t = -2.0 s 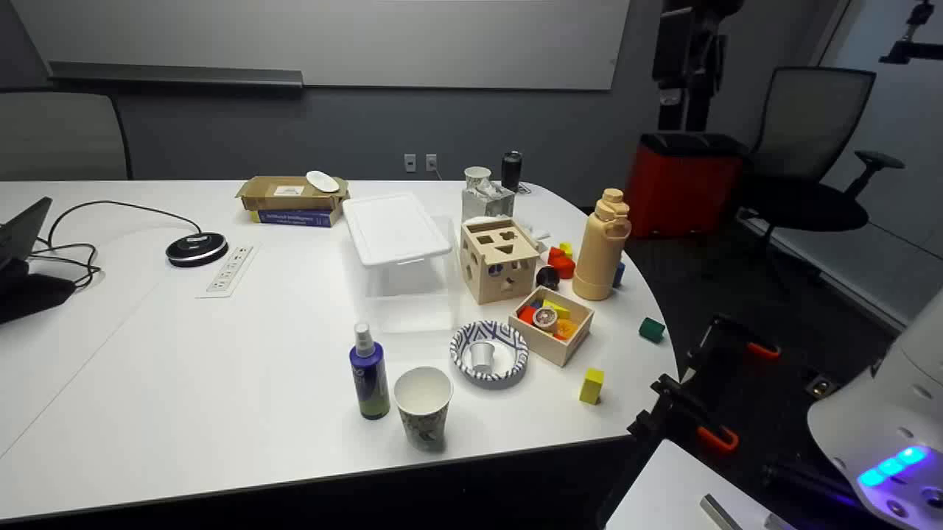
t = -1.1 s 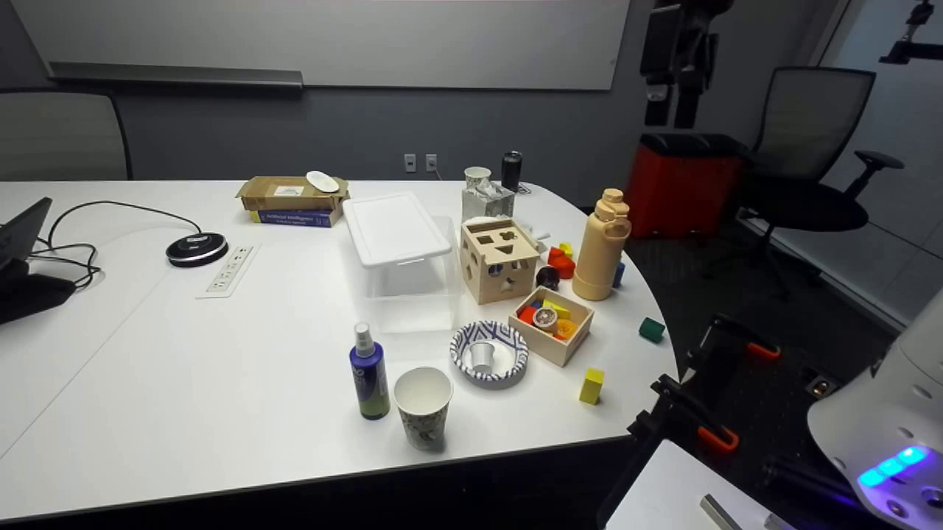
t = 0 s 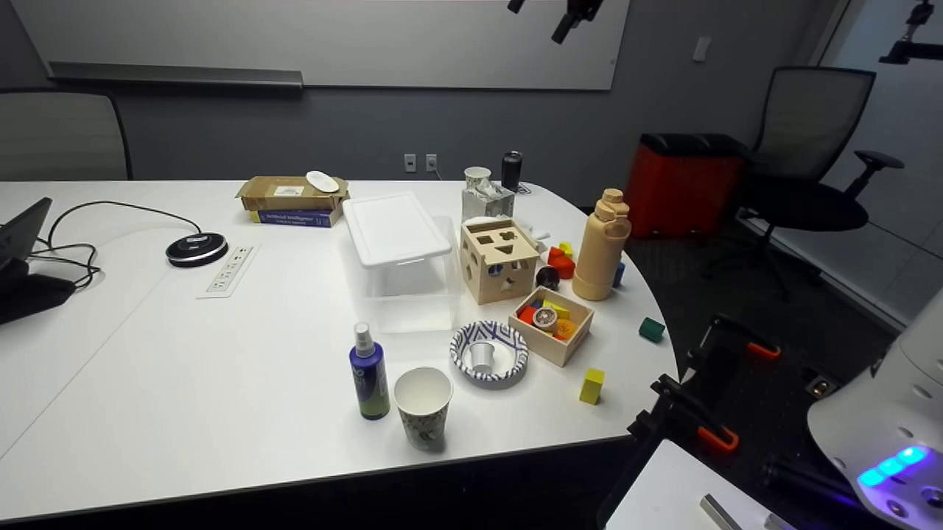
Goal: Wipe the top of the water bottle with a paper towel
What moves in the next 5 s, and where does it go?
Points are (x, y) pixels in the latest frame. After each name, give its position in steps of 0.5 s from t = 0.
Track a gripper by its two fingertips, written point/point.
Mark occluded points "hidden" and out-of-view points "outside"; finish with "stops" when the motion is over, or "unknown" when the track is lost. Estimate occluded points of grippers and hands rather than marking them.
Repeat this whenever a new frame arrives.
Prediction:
gripper: (552, 39)/(513, 11) (513, 45)/(476, 19) (509, 99)/(475, 80) (510, 145)/(478, 131) (516, 188)/(484, 179) (516, 215)/(486, 208) (523, 229)/(493, 221) (523, 246)/(494, 238) (510, 244)/(498, 241) (504, 242)/(503, 242) (493, 216)/(493, 216)

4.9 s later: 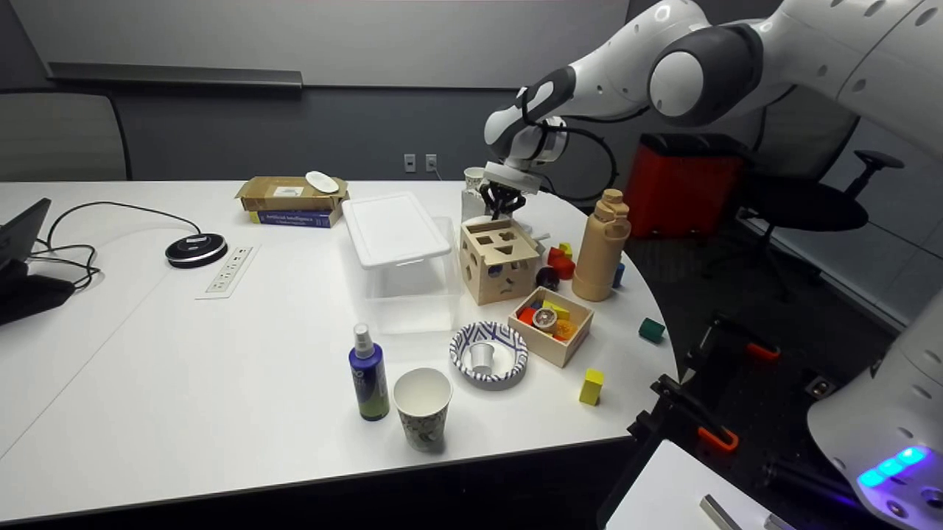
white paper towel: (491, 225) (487, 203) (494, 163) (553, 152) (594, 155) (611, 177) (628, 200) (621, 210) (607, 214) stops
gripper: (496, 221)/(495, 221) (484, 178)/(483, 178) (498, 132)/(497, 131) (554, 102)/(553, 102) (625, 127)/(624, 127) (669, 192)/(669, 192) (653, 179)/(652, 179) (629, 167)/(629, 167) (602, 182)/(602, 182) (592, 188)/(591, 188) (632, 197)/(631, 197)

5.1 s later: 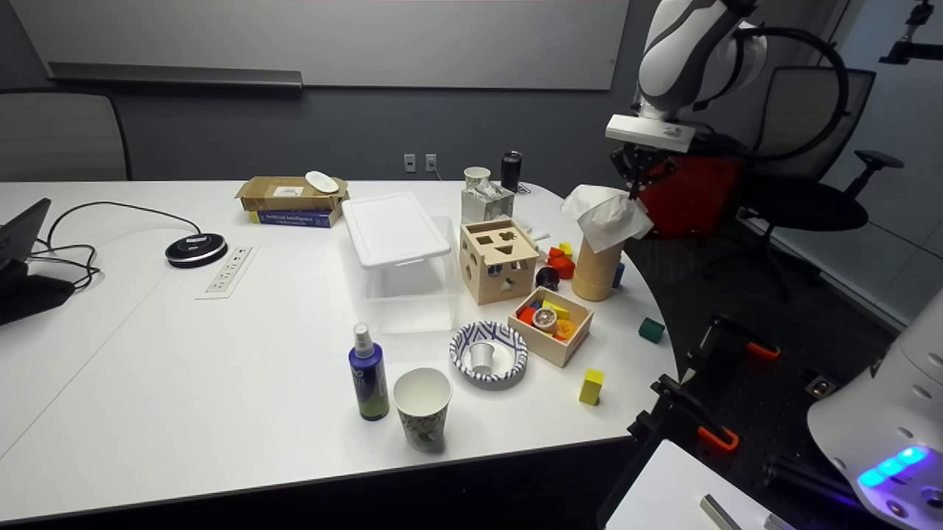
white paper towel: (609, 215) (615, 209) (613, 192) (603, 201) (597, 213) (610, 216) (620, 211) (622, 199) (601, 177) (563, 161) (543, 173)
gripper: (634, 197)/(633, 197) (625, 182)/(625, 181) (619, 162)/(618, 162) (607, 173)/(606, 173) (593, 181)/(592, 181) (616, 187)/(616, 186) (632, 179)/(631, 179) (632, 165)/(631, 165) (608, 147)/(608, 146) (570, 118)/(570, 117) (548, 147)/(548, 147)

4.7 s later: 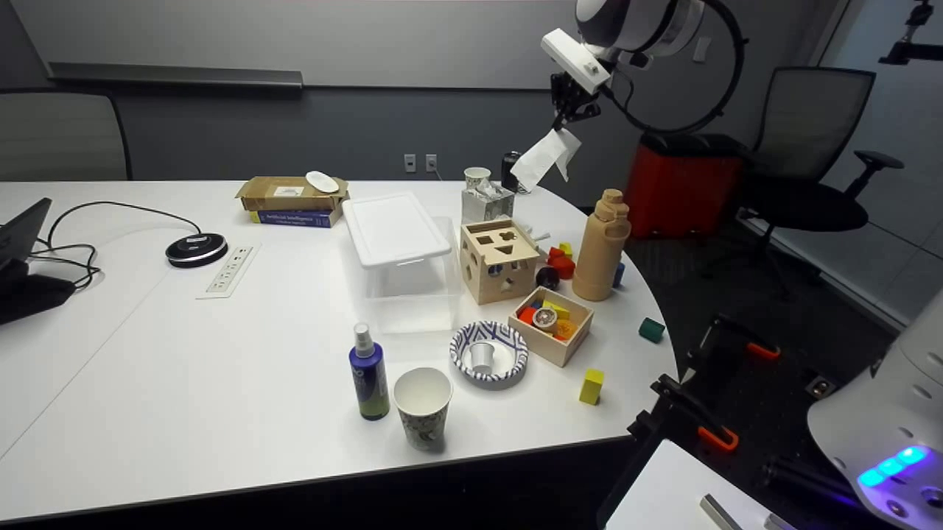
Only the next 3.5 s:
white paper towel: (545, 158) (541, 186) (538, 212) (536, 219) (534, 227) (533, 234) stops
gripper: (557, 128)/(557, 127) (545, 161)/(545, 160) (541, 184)/(541, 184) (537, 199)/(537, 198) (536, 210)/(536, 209) (544, 214)/(536, 206) (523, 198)/(503, 177) (503, 174)/(478, 150)

